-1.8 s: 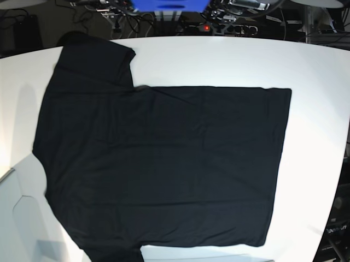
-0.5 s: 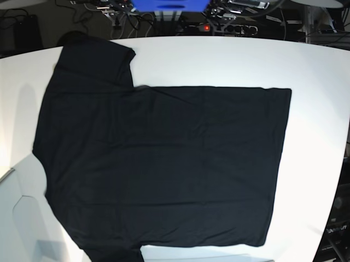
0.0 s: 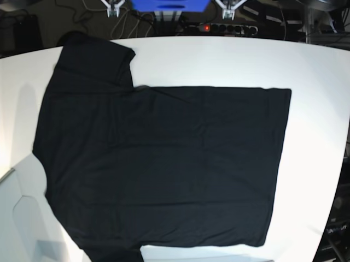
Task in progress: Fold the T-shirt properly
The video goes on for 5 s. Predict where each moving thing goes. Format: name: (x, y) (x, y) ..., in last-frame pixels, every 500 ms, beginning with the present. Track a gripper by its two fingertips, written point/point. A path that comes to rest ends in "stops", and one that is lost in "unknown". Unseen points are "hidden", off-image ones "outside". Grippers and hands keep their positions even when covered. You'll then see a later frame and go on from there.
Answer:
robot's left gripper: (222, 3)/(222, 3) (232, 16)/(232, 16) (253, 34)/(234, 29) (278, 55)/(259, 55) (290, 67)/(272, 69) (299, 84)/(279, 88) (297, 87)/(279, 92) (295, 90)/(282, 94) (287, 93)/(278, 95) (283, 92)/(282, 92) (283, 91)/(282, 91)
robot's right gripper: outside (104, 3)/(103, 3) (82, 25)/(82, 25) (80, 57)/(79, 57) (88, 59)/(70, 60) (89, 60)/(71, 60) (89, 59)/(71, 59) (89, 59)/(71, 59) (88, 58)/(70, 58) (85, 58)/(68, 58) (73, 61)/(56, 59)

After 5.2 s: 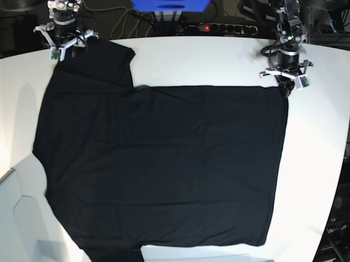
black T-shirt: (154, 158) (154, 157) (159, 153) (162, 150) (163, 147) (164, 144) (166, 144) (168, 147) (169, 152) (170, 165) (170, 167)
robot's left gripper: (283, 91)/(282, 91) (283, 89)/(283, 89) (291, 81)/(291, 82) (291, 74)/(291, 74) (290, 72)/(289, 72) (290, 65)/(289, 65) (304, 68)/(304, 69) (307, 82)/(306, 82) (306, 98)/(306, 99) (309, 114)/(309, 115) (307, 119)/(306, 119)
robot's right gripper: (76, 56)/(60, 54) (80, 58)/(69, 58) (69, 56)/(68, 56) (73, 60)/(72, 60) (71, 52)/(69, 52) (67, 45)/(66, 45) (75, 49)/(74, 49) (87, 78)/(85, 78) (83, 111)/(81, 111) (76, 147)/(74, 147) (90, 162)/(89, 162)

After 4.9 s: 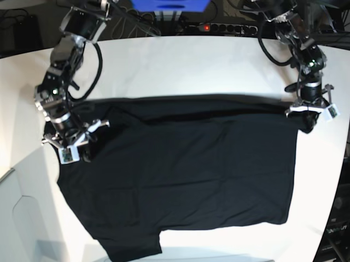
black T-shirt: (170, 166) (170, 168) (171, 170) (171, 172) (171, 172) (171, 173) (171, 173) (171, 174) (171, 173) (172, 175) (172, 177)
robot's left gripper: (309, 122)/(309, 122) (306, 121)/(306, 121) (310, 130)/(310, 130) (303, 145)/(303, 146) (306, 148)/(301, 151) (309, 151)/(304, 154) (318, 146)/(314, 149) (300, 151)/(289, 158) (290, 152)/(281, 157) (293, 155)/(292, 156) (306, 157)/(306, 157)
robot's right gripper: (90, 160)/(89, 160) (92, 171)/(91, 171) (94, 180)/(93, 180) (89, 181)/(88, 182) (88, 181)/(87, 182) (87, 186)/(86, 186) (76, 184)/(75, 184) (77, 183)/(76, 183) (78, 179)/(77, 179) stops

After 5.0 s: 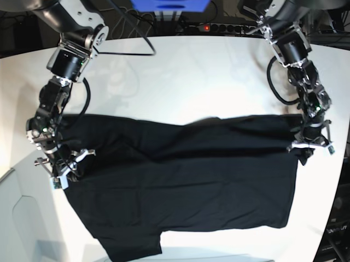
black T-shirt: (172, 177) (173, 176) (173, 176) (173, 176) (173, 176) (173, 176) (174, 176) (174, 171) (173, 159) (170, 140) (167, 124)
robot's left gripper: (306, 157)/(306, 157) (305, 157)/(305, 157) (306, 157)/(304, 158) (317, 146)/(304, 153) (306, 114)/(297, 122) (310, 121)/(302, 129) (306, 126)/(306, 126) (310, 120)/(310, 120) (315, 114)/(314, 114) (318, 81)/(318, 81) (313, 69)/(312, 69)
robot's right gripper: (78, 179)/(77, 179) (89, 182)/(88, 182) (101, 192)/(95, 193) (89, 186)/(73, 189) (83, 150)/(66, 153) (78, 136)/(62, 138) (63, 133)/(49, 134) (60, 127)/(56, 127) (47, 130)/(44, 130) (48, 101)/(45, 101) (44, 76)/(41, 77)

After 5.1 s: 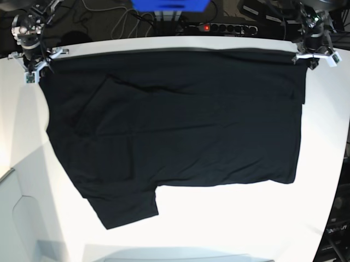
robot's left gripper: (312, 68)/(312, 68) (311, 64)/(310, 65) (310, 62)/(307, 64) (320, 63)/(307, 73) (323, 62)/(310, 72) (323, 62)/(310, 72) (323, 62)/(310, 72) (323, 62)/(310, 72) (323, 61)/(310, 71) (323, 61)/(310, 71) (326, 64)/(313, 74)
robot's right gripper: (45, 75)/(42, 75) (44, 65)/(41, 65) (48, 64)/(43, 64) (40, 78)/(28, 77) (109, 71)/(96, 75) (120, 70)/(106, 75) (114, 73)/(112, 74) (122, 82)/(121, 83) (158, 114)/(157, 114) (156, 133)/(155, 134) (144, 90)/(143, 91)

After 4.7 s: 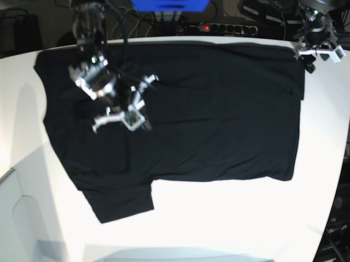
robot's left gripper: (323, 62)/(310, 72) (326, 66)/(313, 76) (325, 65)/(312, 75) (326, 66)/(313, 76) (327, 72)/(314, 82) (340, 98)/(327, 108) (325, 148)/(310, 156) (297, 176)/(281, 181) (296, 173)/(280, 178) (297, 169)/(281, 174) (294, 170)/(286, 172)
robot's right gripper: (150, 125)/(149, 126) (137, 97)/(137, 97) (130, 131)/(129, 131) (124, 136)/(123, 136) (103, 105)/(103, 106) (101, 162)/(100, 162) (87, 188)/(79, 190) (79, 189)/(66, 190) (83, 178)/(69, 179) (71, 175)/(58, 174) (76, 177)/(62, 175)

